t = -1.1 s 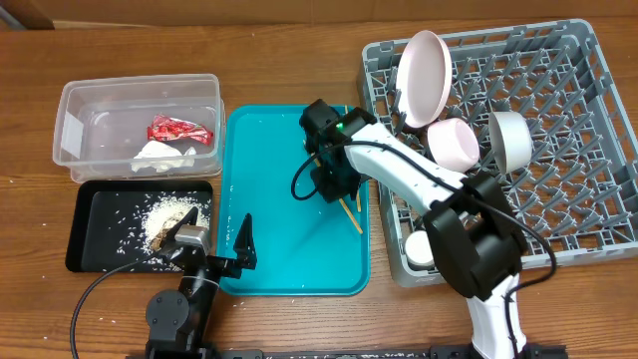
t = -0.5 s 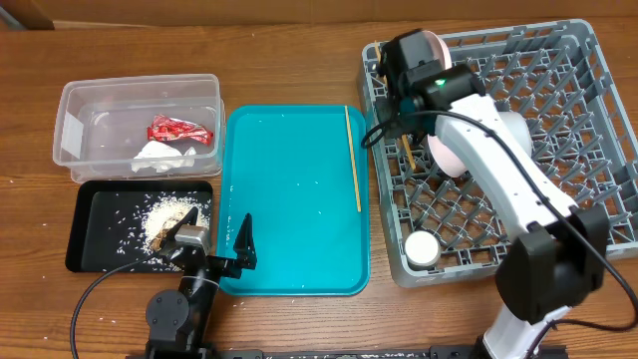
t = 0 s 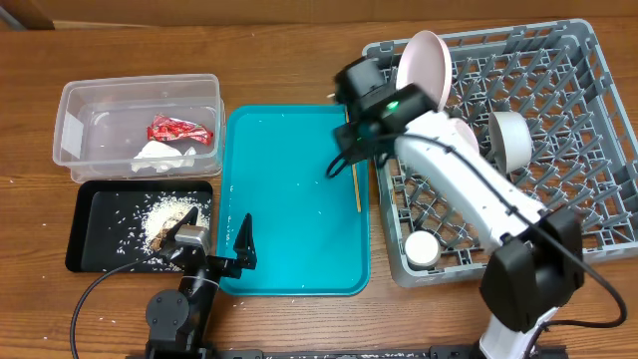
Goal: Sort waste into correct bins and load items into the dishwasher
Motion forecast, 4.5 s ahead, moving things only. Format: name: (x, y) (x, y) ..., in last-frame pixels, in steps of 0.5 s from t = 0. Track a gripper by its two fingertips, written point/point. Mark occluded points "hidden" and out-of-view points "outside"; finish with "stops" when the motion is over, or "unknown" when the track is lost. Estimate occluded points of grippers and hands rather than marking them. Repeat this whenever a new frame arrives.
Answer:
wooden chopstick: (353, 159) (353, 159) (352, 155) (389, 134) (400, 151) (401, 157) stops
robot's right gripper: (344, 148)/(370, 137) (343, 157)/(364, 149) (353, 168)/(354, 168) (399, 120)/(399, 120) (359, 148)/(401, 133) (413, 210)/(476, 175) (460, 165)/(520, 156) (442, 208)/(493, 193) (434, 211)/(482, 199) (434, 211)/(482, 199)

